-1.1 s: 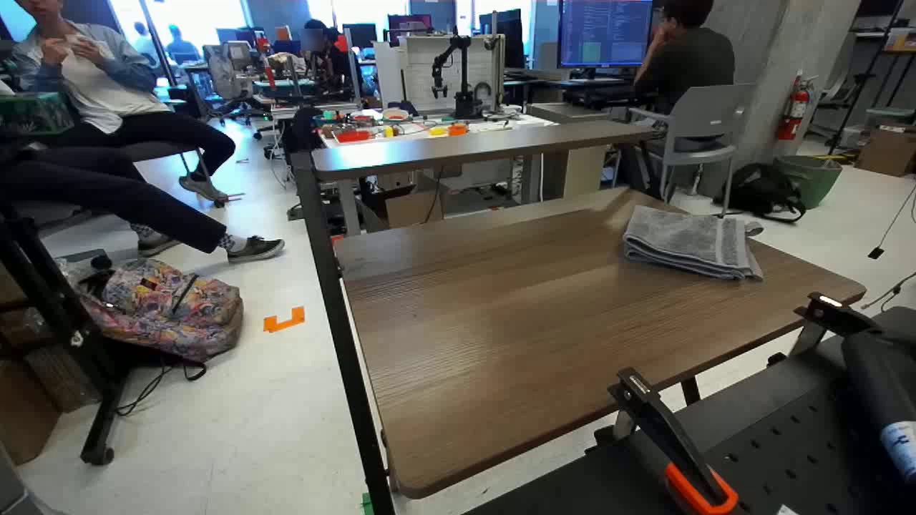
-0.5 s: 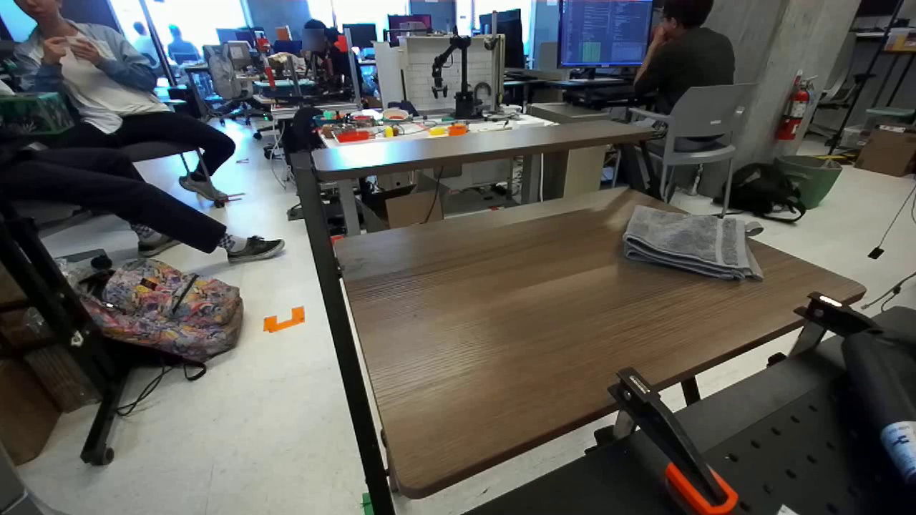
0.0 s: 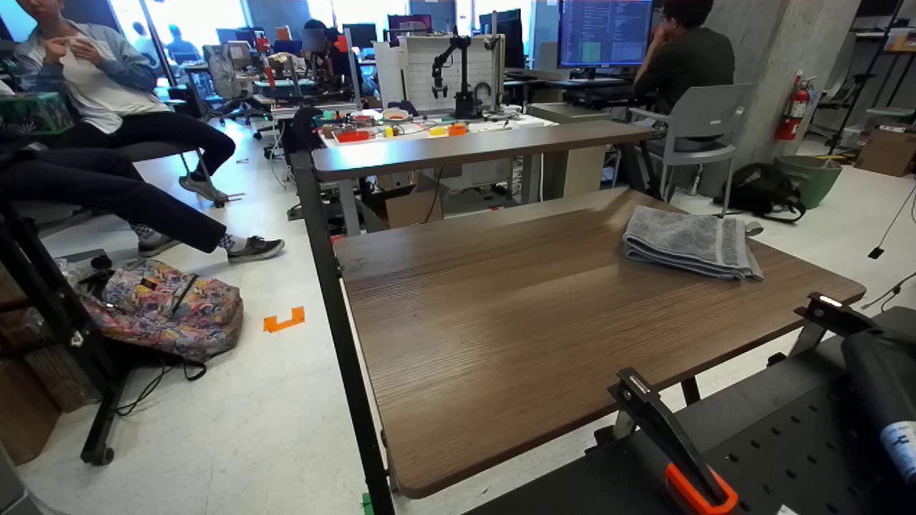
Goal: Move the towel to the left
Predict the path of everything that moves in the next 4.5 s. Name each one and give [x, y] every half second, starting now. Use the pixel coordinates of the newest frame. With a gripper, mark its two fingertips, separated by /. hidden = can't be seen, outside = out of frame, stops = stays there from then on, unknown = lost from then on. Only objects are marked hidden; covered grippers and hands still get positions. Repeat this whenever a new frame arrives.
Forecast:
folded gray towel: [690, 242] [690, 242] [690, 242] [690, 242] [690, 242] [690, 242] [664, 243] [606, 250] [549, 266] [527, 269]
gripper: outside outside [817, 44]/[729, 46] [819, 141]/[740, 142] [790, 196]/[720, 197] [751, 230]/[689, 232] [703, 243]/[646, 244] [639, 252]/[583, 252] [582, 266]/[526, 268] [538, 220]/[478, 222]

